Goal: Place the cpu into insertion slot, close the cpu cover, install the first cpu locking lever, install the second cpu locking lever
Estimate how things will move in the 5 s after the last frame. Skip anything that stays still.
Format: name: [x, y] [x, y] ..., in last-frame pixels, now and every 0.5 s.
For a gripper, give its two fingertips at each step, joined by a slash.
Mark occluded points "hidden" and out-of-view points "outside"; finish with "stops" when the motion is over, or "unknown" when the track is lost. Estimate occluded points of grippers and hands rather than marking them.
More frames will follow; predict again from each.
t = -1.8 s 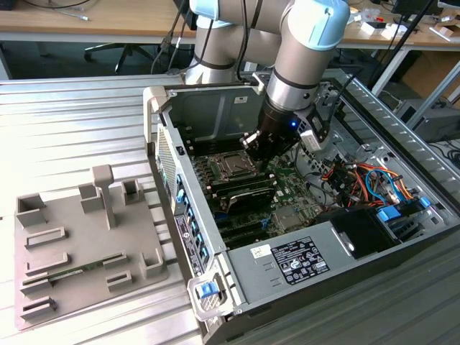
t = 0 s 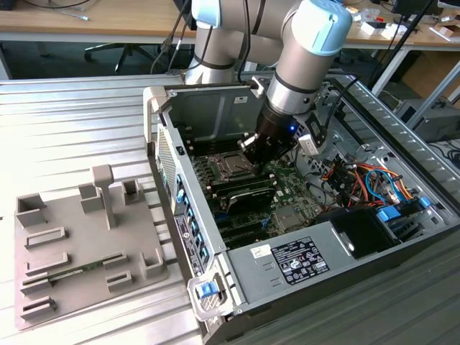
gripper: [259, 168]/[259, 168] [259, 169]/[259, 169] [258, 169]/[258, 169] [257, 170]/[256, 170] [253, 170]/[253, 171] [253, 171]/[252, 171] [251, 171]/[251, 171] [249, 172]/[249, 172] [248, 172]/[248, 172] [246, 172]/[246, 172] [243, 173]/[243, 173]

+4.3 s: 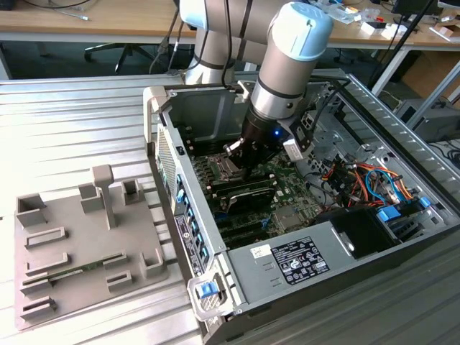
gripper: [247, 172]/[247, 172] [245, 173]/[244, 173] [242, 173]/[242, 173] [239, 174]/[238, 174] [236, 175]/[235, 175] [234, 175]/[233, 175] [231, 175]/[231, 176] [230, 174]/[230, 175] stops

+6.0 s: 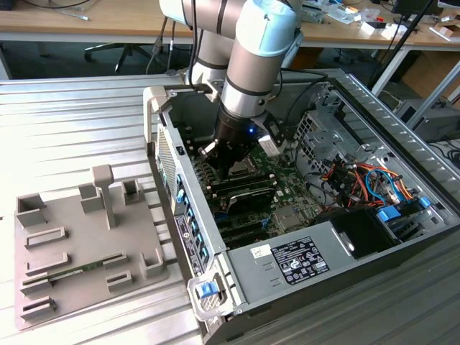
gripper: [225, 172]/[225, 172] [224, 171]/[224, 172] [225, 169]/[224, 169] [227, 165]/[227, 165] [230, 162]/[230, 162] [238, 159]/[238, 159] [246, 156]/[246, 156] [256, 155]/[255, 155] [257, 158]/[257, 158] [259, 162]/[259, 162] [260, 163]/[259, 163]

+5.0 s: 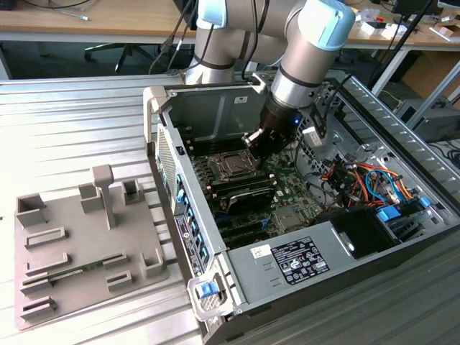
gripper: [260, 163]/[259, 163] [258, 164]/[258, 165] [247, 167]/[247, 167] [243, 169]/[243, 169] [243, 171]/[242, 171] [233, 173]/[232, 173] [230, 175]/[230, 175] stops

